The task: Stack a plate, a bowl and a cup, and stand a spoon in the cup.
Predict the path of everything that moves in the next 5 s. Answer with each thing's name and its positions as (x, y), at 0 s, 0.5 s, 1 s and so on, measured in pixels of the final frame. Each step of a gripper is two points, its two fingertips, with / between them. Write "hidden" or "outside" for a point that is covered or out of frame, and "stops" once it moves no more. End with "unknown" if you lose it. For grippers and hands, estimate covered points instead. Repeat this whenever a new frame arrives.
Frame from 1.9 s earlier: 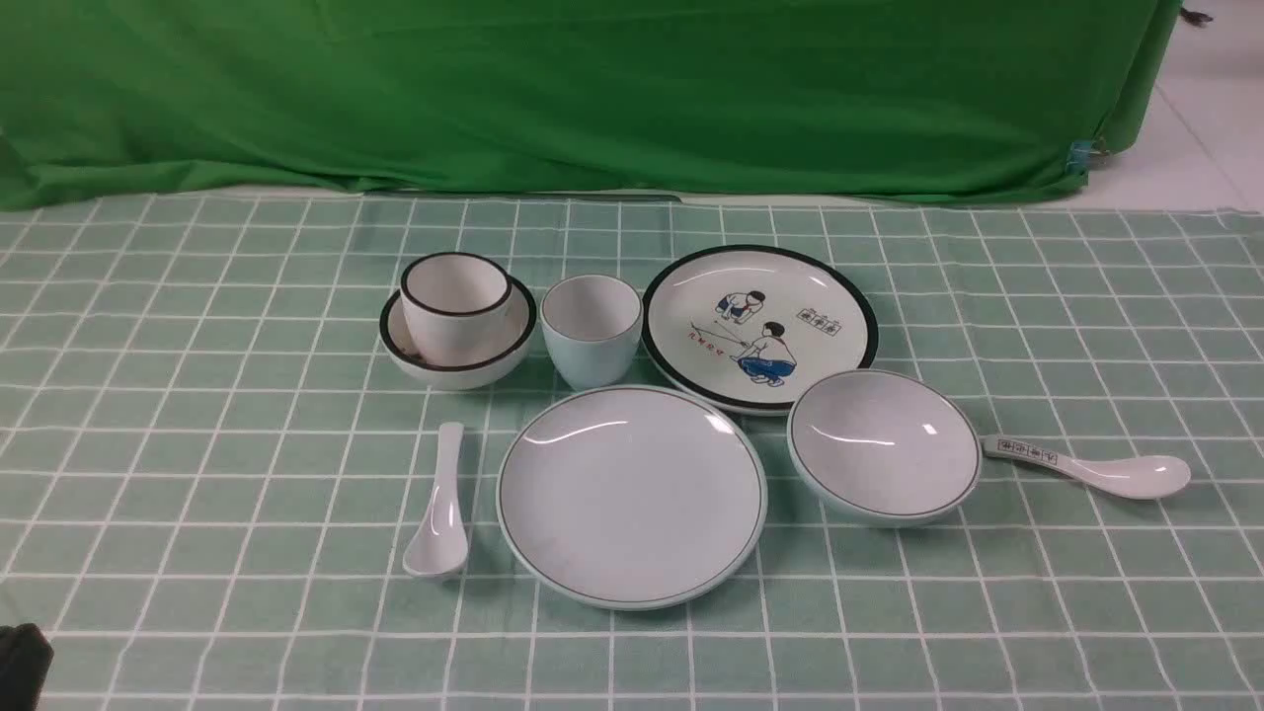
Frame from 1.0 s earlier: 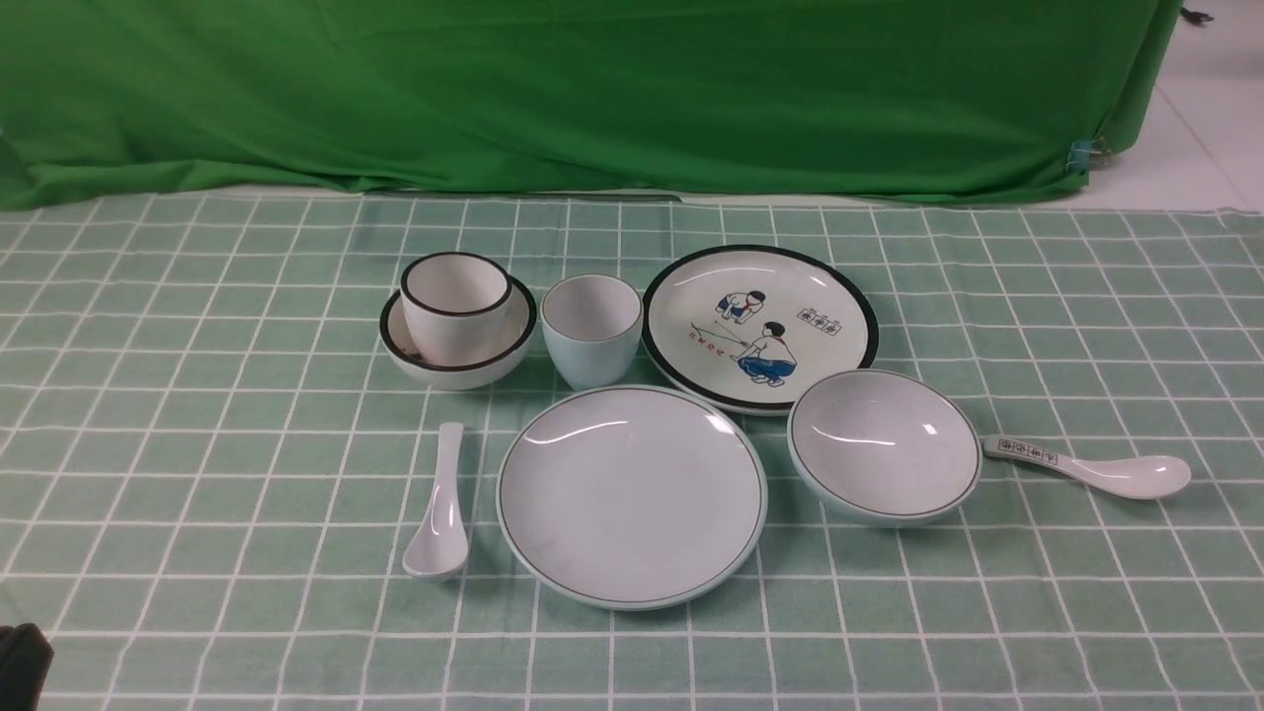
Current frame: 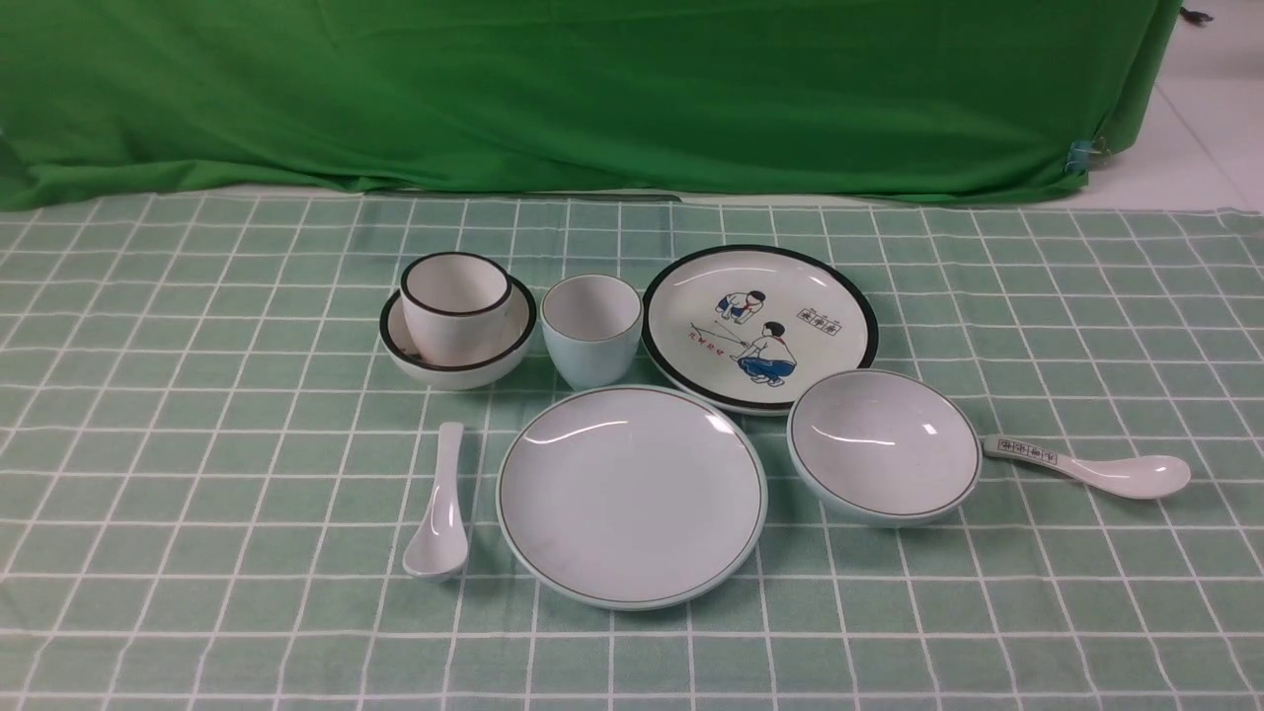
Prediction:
pale blue shallow bowl: (883, 446) (883, 446) (883, 446) (883, 446) (883, 446) (885, 446) (802, 434) (700, 449) (649, 470) (640, 482) (640, 482)
robot's left gripper: outside (244, 412)/(247, 413) (322, 425)/(324, 426) (294, 468)/(297, 470) (205, 569)/(208, 572) (208, 584)/(211, 587) (213, 608)/(216, 612) (208, 590)/(211, 593) stops
robot's right gripper: outside outside outside (1002, 503)/(1026, 476) (873, 533)/(902, 478) (831, 534)/(851, 486) (831, 486)/(837, 475) (616, 531)/(621, 517) (611, 588)/(636, 529) (582, 388)/(607, 346) (556, 343)/(588, 293)

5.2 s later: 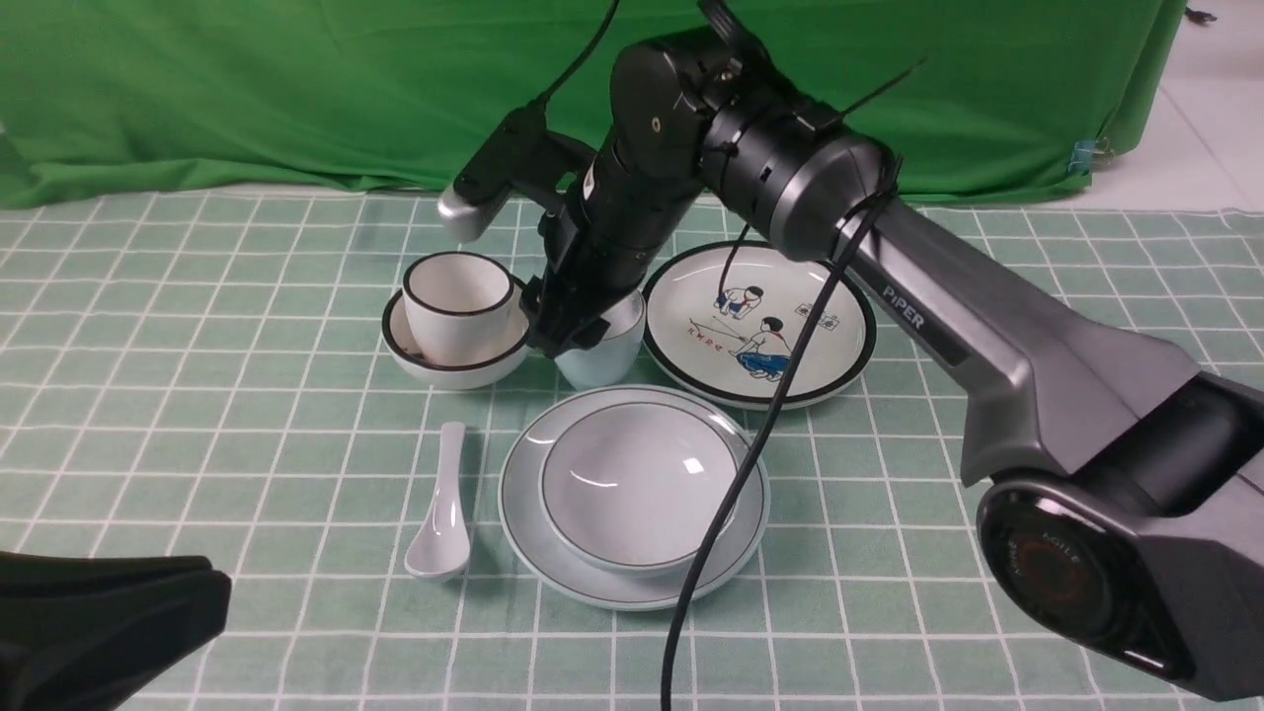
pale blue cup: (596, 332) (614, 287) (644, 212) (664, 376) (666, 448) (663, 455) (653, 460) stops
robot's left gripper: (203, 596)/(206, 598) (202, 598)/(205, 601) (193, 609)/(196, 612) (176, 602)/(179, 605) (175, 601)/(179, 603) (175, 601)/(179, 603) (176, 601)/(179, 604) (275, 626)/(278, 628) (447, 551)/(447, 551) (434, 471)/(444, 475) (405, 444)/(471, 453)
robot's right gripper: (544, 341)/(575, 291) (571, 364)/(584, 343) (588, 251)/(596, 242) (616, 458)/(623, 447) (627, 498)/(634, 487) (625, 506)/(636, 489) (609, 512)/(646, 467) (711, 380)/(730, 356) (1040, 539)/(1054, 516) (1190, 514)/(1209, 485) (1212, 539)/(1231, 509)

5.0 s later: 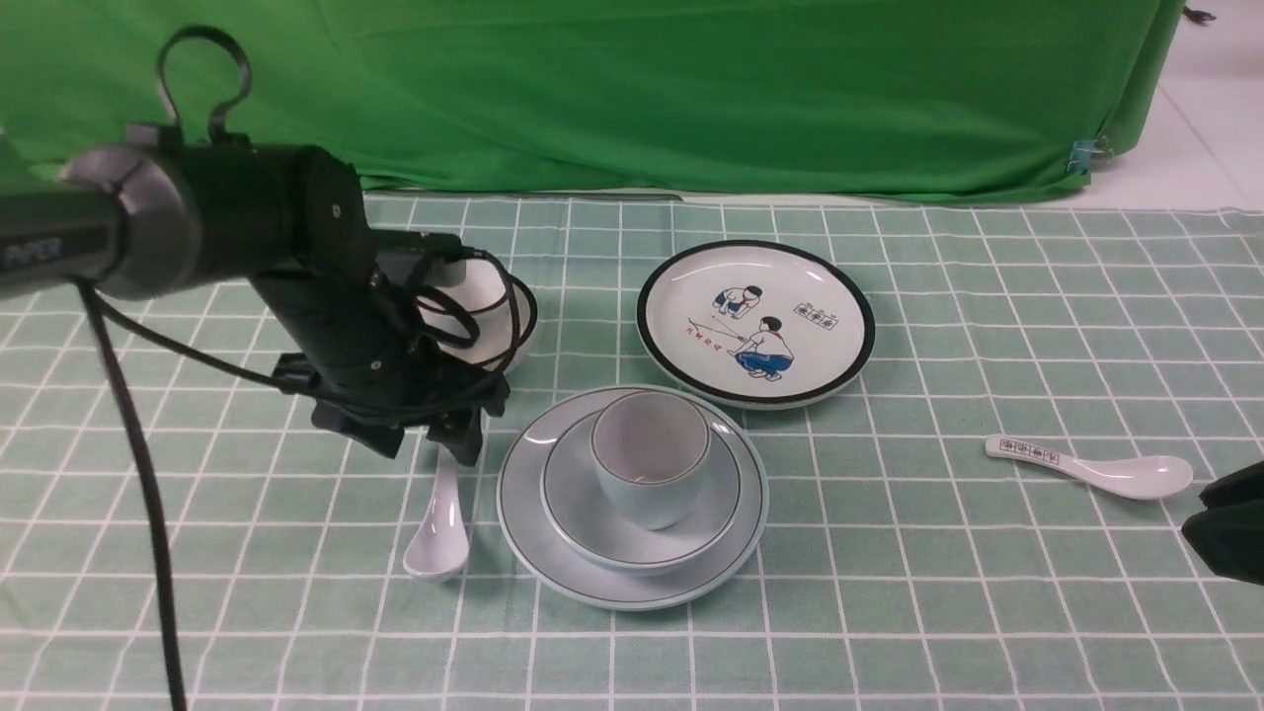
plain pale ceramic spoon: (440, 511) (411, 525) (410, 483) (544, 366) (652, 378) (662, 415) (687, 425) stops
robot's left gripper: (405, 444)/(471, 453) (425, 456)/(446, 460) (418, 412)/(423, 413) (621, 246)/(627, 249) (680, 311)/(685, 314) (666, 349)/(682, 357) (621, 318)/(690, 352) (421, 350)/(425, 352) (296, 511)/(298, 512) stops
robot's right gripper: (1212, 539)/(1231, 509) (1214, 541)/(1233, 510) (1230, 566)/(1251, 533) (1180, 494)/(1205, 460) (1176, 492)/(1204, 459) (1187, 519)/(1215, 484) (1187, 522)/(1217, 484) (1224, 485)/(1259, 444) (1241, 477)/(1258, 461) (1232, 458)/(1249, 442) outside

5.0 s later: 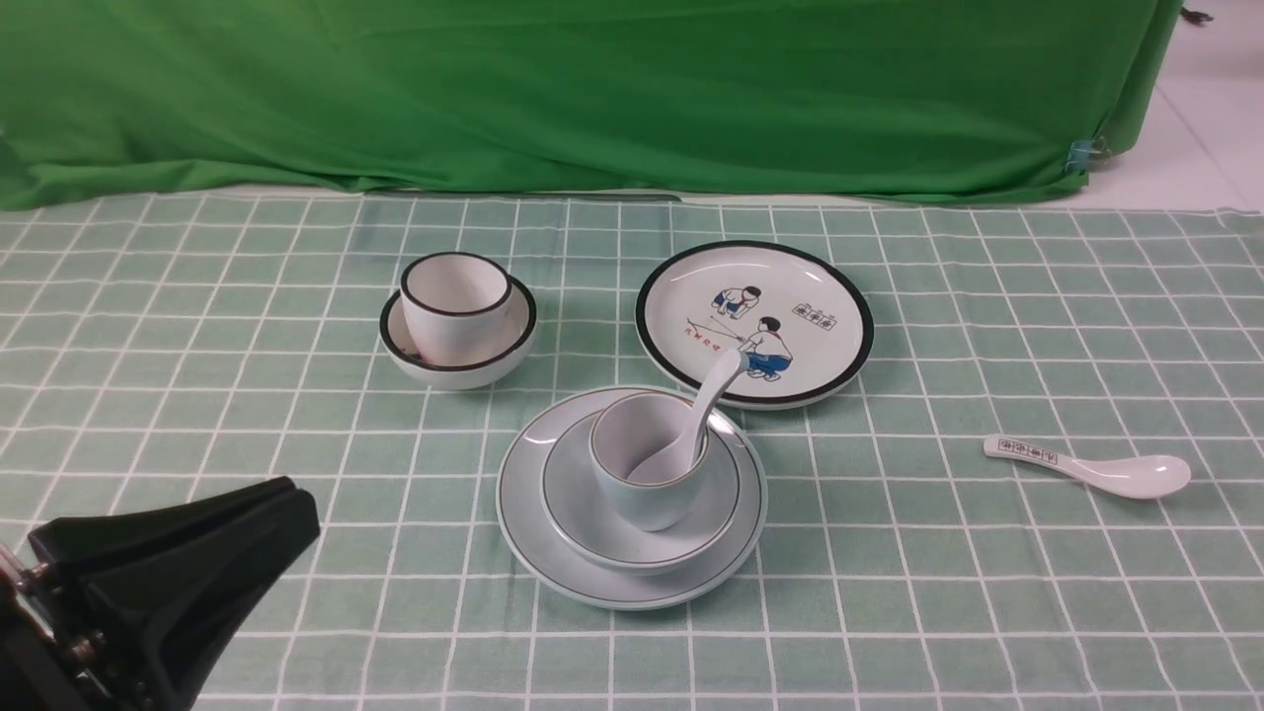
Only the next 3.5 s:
robot's left gripper: (296, 511)/(298, 513) (296, 511)/(298, 513) (297, 511)/(299, 512) (297, 511)/(299, 512) (263, 493)/(265, 495) outside (17, 648)/(20, 647) (17, 648)/(20, 648)

